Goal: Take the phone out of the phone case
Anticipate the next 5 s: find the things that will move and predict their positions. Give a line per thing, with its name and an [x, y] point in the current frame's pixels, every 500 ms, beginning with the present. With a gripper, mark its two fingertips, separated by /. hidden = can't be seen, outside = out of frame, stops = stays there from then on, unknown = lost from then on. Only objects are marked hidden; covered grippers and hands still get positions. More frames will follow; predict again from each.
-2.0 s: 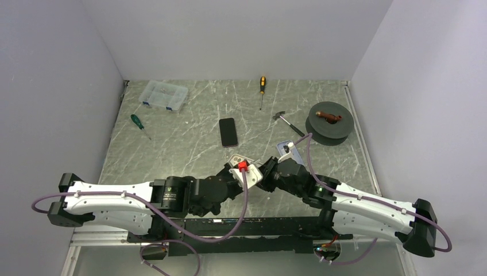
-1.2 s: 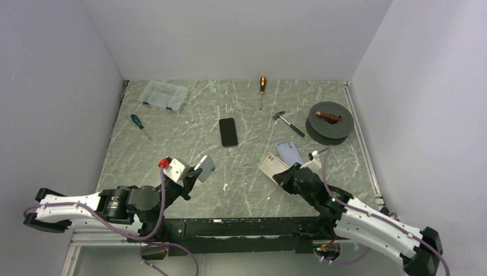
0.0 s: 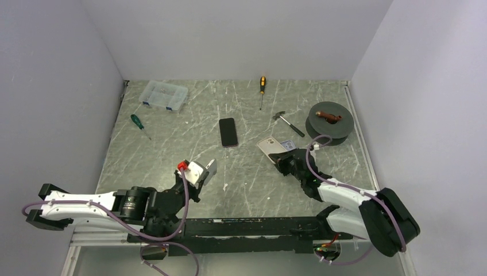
black-screen smartphone: [208, 172] [213, 173] [215, 175] [216, 176] [218, 178] [218, 179] [216, 176] [220, 168] [228, 159] [227, 161] [236, 157]
beige phone case: [274, 152] [276, 161] stops
robot's left gripper: [207, 171]/[208, 171] [212, 173]/[212, 173] [213, 174]/[213, 174] [215, 175]/[216, 175] [218, 177]/[218, 178] [217, 178]/[217, 179] [216, 179]/[216, 179] [221, 167]/[221, 168] [231, 169]/[231, 169] [230, 172]/[230, 172] [229, 168]/[231, 172]
robot's right gripper: [270, 155]/[271, 156] [272, 165]/[272, 167] [270, 160]/[277, 177] [276, 167]/[289, 175] [268, 171]/[282, 173] [267, 174]/[283, 173] [262, 166]/[281, 166] [241, 163]/[251, 171] [234, 160]/[241, 170] [227, 159]/[232, 166] [227, 163]/[228, 164]

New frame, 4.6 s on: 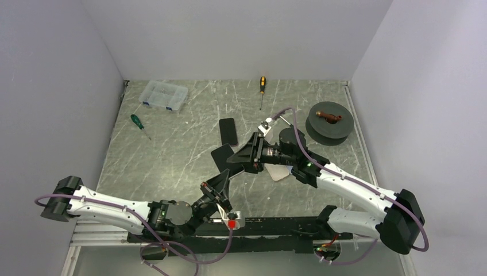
black-screen smartphone: [227, 161] [238, 156] [249, 150] [249, 156] [241, 158] [237, 159] [232, 163] [233, 166] [229, 165] [211, 141] [210, 136]
robot's left gripper: [230, 172]/[230, 172] [228, 165]/[233, 175] [213, 158]/[230, 180] [219, 157]/[236, 173] [219, 157]/[229, 170] [225, 156]/[229, 170] [224, 154]/[227, 168] [229, 157]/[230, 162] [227, 159]/[227, 159] [207, 130]/[207, 130] [203, 134]/[203, 134]
robot's right gripper: [227, 161]/[230, 166] [228, 163]/[228, 163] [248, 156]/[248, 156] [254, 163]/[254, 162] [244, 167]/[244, 167] [240, 166]/[240, 166] [236, 172]/[236, 172] [236, 175]/[236, 174] [234, 179]/[239, 168] [255, 178]/[266, 172] [250, 187]/[264, 181]

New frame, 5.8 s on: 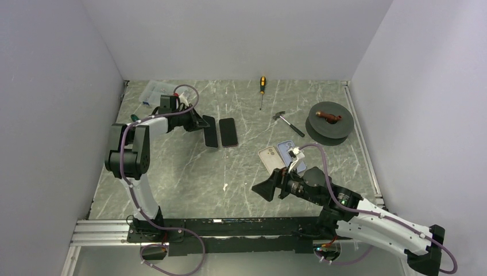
robot's left gripper: [209, 126]/[209, 126] [211, 126]/[211, 126] [207, 128]/[210, 126] [203, 130]/[207, 127] [189, 124]/[198, 122] [168, 136]/[184, 135] [169, 147]/[184, 147] [198, 160]/[209, 158] [197, 147]/[208, 143] [204, 140]/[214, 137] [172, 125]/[185, 122]
robot's right gripper: [253, 187]/[267, 180] [256, 180]/[270, 175] [258, 177]/[271, 173] [258, 177]/[272, 173] [264, 175]/[279, 171] [277, 165]/[294, 168] [283, 163]/[299, 169] [280, 165]/[297, 171] [281, 164]/[297, 171] [279, 164]/[296, 171] [265, 163]/[282, 168]

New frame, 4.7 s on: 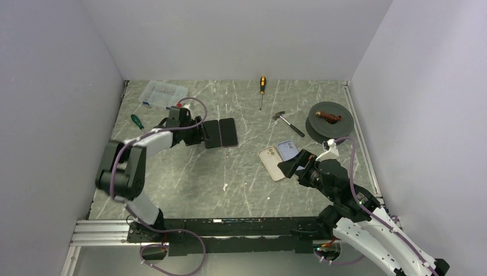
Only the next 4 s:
robot's left gripper: [200, 141]/[210, 138] [150, 134]/[172, 129] [141, 151]/[163, 144] [135, 147]/[156, 137] [145, 136]/[167, 134] stops
robot's right gripper: [279, 164]/[296, 171] [252, 161]/[270, 166] [279, 150]/[296, 154] [285, 155]/[303, 158] [292, 152]/[311, 158] [291, 134]/[313, 139] [313, 140]/[335, 146] [315, 136]/[336, 142] [315, 135]/[336, 141]

